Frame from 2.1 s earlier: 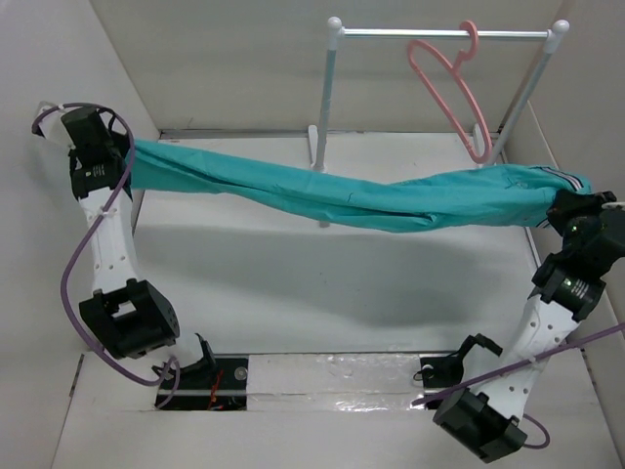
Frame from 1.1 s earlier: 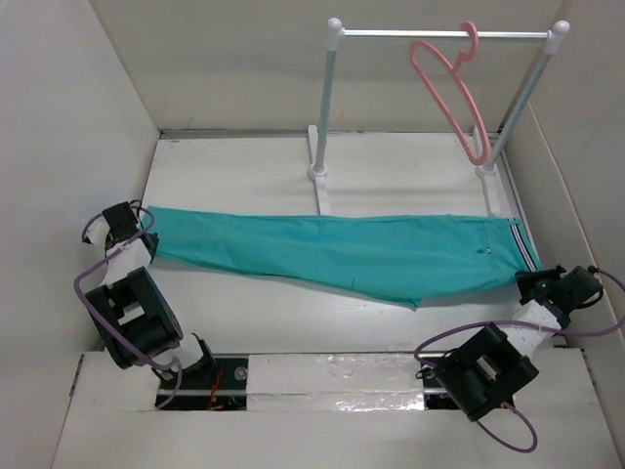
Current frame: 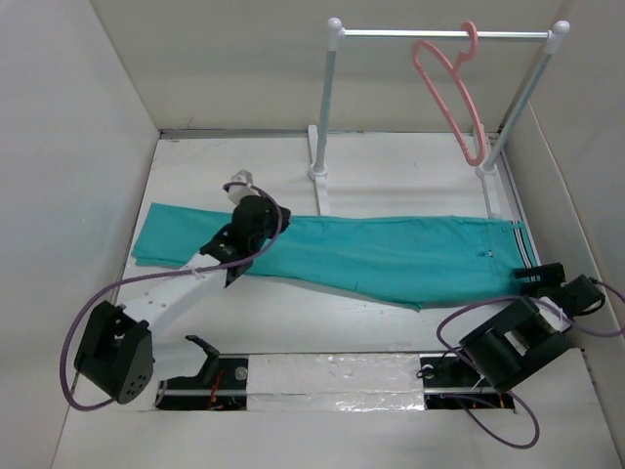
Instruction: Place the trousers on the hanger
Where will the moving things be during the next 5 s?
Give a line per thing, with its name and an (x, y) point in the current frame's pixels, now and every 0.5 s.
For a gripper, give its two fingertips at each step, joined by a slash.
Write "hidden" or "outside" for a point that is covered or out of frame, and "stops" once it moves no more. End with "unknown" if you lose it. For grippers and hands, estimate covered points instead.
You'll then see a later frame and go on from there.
teal trousers: (357, 254) (361, 253) (370, 252) (382, 252) (386, 254) (377, 254) (365, 253) (354, 251) (350, 251) (347, 250) (337, 250)
robot's left gripper: (286, 212)/(289, 210) (311, 240)/(314, 239) (340, 276)/(343, 276) (350, 283)/(353, 283) (385, 296)/(389, 297) (389, 296)/(392, 297) (389, 296)/(393, 296) (392, 297)/(396, 297) (406, 299)/(410, 300) (364, 299)/(390, 305) (289, 251)/(297, 249)
robot's right gripper: (515, 269)/(520, 295) (524, 260)/(524, 260) (517, 211)/(517, 211) (501, 192)/(501, 192) (506, 162)/(506, 162) (474, 155)/(474, 155) (434, 161)/(434, 161) (393, 142)/(393, 142) (390, 124)/(390, 124) (384, 126)/(384, 126) (350, 133)/(350, 133)

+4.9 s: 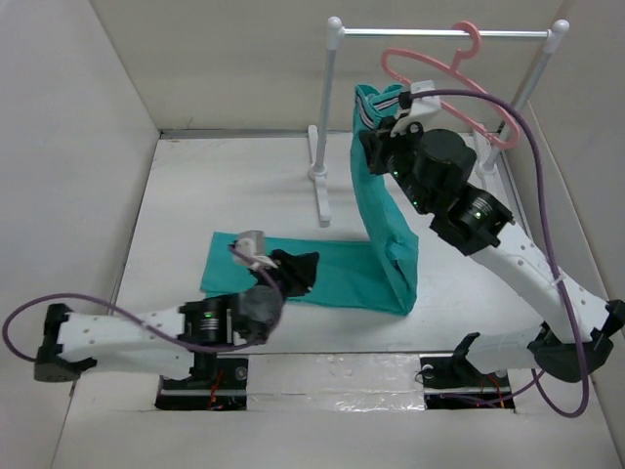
teal trousers: (342, 248) (305, 258) (288, 266) (289, 269) stops
robot's left gripper: (307, 254)/(317, 253) (230, 252)/(234, 249) (194, 240)/(198, 236) (217, 243)/(227, 237) (272, 241)/(288, 236) (269, 250)/(284, 243) (312, 257)/(321, 257) (335, 290)/(343, 291) (344, 264)/(347, 265) (328, 261)/(338, 263) (330, 261)/(339, 264)
robot's right gripper: (360, 131)/(360, 131) (261, 179)/(261, 179) (204, 280)/(211, 273) (248, 263)/(254, 257) (334, 276)/(334, 276) (345, 298)/(345, 298) (379, 267)/(379, 267) (380, 280)/(385, 279) (426, 147)/(449, 149) (420, 113)/(450, 115) (449, 127)/(452, 128)

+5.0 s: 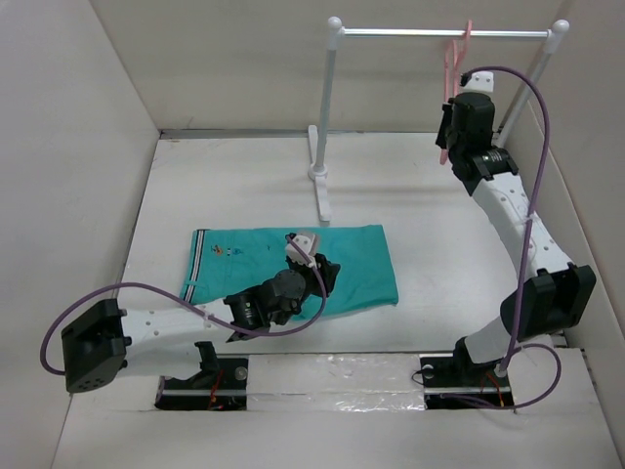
pink plastic hanger: (451, 92) (462, 77) (457, 100) (432, 166) (414, 214) (417, 221) (422, 225) (409, 226) (404, 228) (399, 242) (393, 259)
robot's left gripper: (330, 261)/(339, 264) (330, 262)/(340, 266) (329, 262)/(342, 266) (359, 237)/(374, 241) (393, 211)/(414, 216) (411, 200)/(431, 205) (420, 204)/(437, 210) (396, 206)/(414, 210) (407, 182)/(425, 185) (399, 193)/(404, 194) (378, 220)/(382, 220)
robot's right gripper: (448, 126)/(451, 127) (460, 121)/(460, 121) (465, 138)/(465, 138) (438, 203)/(438, 203) (424, 243)/(424, 243) (421, 254)/(421, 254) (423, 259)/(423, 259) (417, 259)/(417, 259) (416, 261)/(416, 261) (406, 263)/(424, 260) (415, 251)/(420, 250)

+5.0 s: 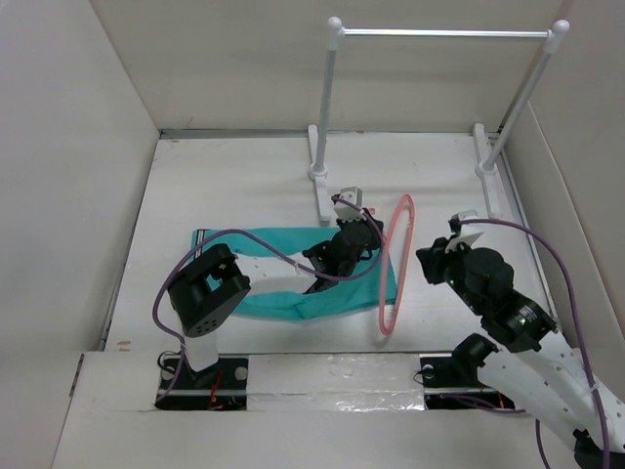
teal trousers: (290, 272) (290, 272) (290, 272) (290, 272) (300, 271) (338, 268) (357, 263) (356, 263) (350, 263) (350, 260) (348, 254)
pink plastic hanger: (393, 260) (393, 270) (391, 266) (388, 265) (386, 265) (370, 267) (355, 270) (350, 269) (347, 262) (349, 254) (350, 249)
robot's left gripper: (378, 222)/(382, 222) (370, 237)/(374, 236) (365, 239)/(369, 237) (359, 238)/(362, 237) (356, 238)/(360, 237) (341, 242)/(345, 241) (324, 243)/(328, 243) (330, 239)/(334, 239) (340, 222)/(344, 222) (346, 214)/(351, 214) (348, 212)/(353, 213)
robot's right gripper: (417, 250)/(417, 250) (402, 263)/(404, 263) (384, 264)/(394, 262) (384, 266)/(388, 265) (395, 260)/(395, 260) (430, 250)/(430, 250) (455, 237)/(455, 237) (452, 244)/(452, 244) (428, 235)/(444, 233) (344, 282)/(360, 271) (331, 272)/(340, 268)

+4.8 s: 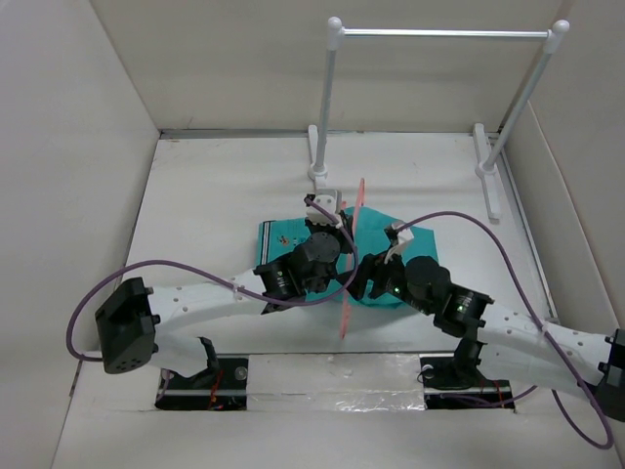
teal trousers: (350, 259) (347, 249) (348, 247) (359, 231) (370, 213) (401, 177) (423, 143) (437, 131) (448, 134) (441, 134) (434, 135)
pink plastic hanger: (351, 254) (350, 243) (360, 235) (377, 216) (388, 190) (413, 146) (438, 110) (454, 95) stops
robot's left gripper: (347, 215)/(352, 215) (350, 206)/(355, 206) (368, 189)/(387, 192) (356, 163)/(395, 173) (294, 159)/(327, 164) (293, 219)/(321, 221) (281, 241)/(306, 242) (276, 248)/(300, 248) (276, 250)/(300, 249) (277, 247)/(302, 246) (275, 227)/(303, 225)
robot's right gripper: (337, 275)/(353, 267) (330, 267)/(335, 266) (344, 262)/(347, 261) (367, 241)/(369, 240) (382, 213)/(383, 213) (402, 160)/(403, 161) (429, 111)/(429, 113) (448, 92)/(448, 95) (451, 97)/(450, 99) (468, 90)/(468, 102) (476, 136)/(497, 135)

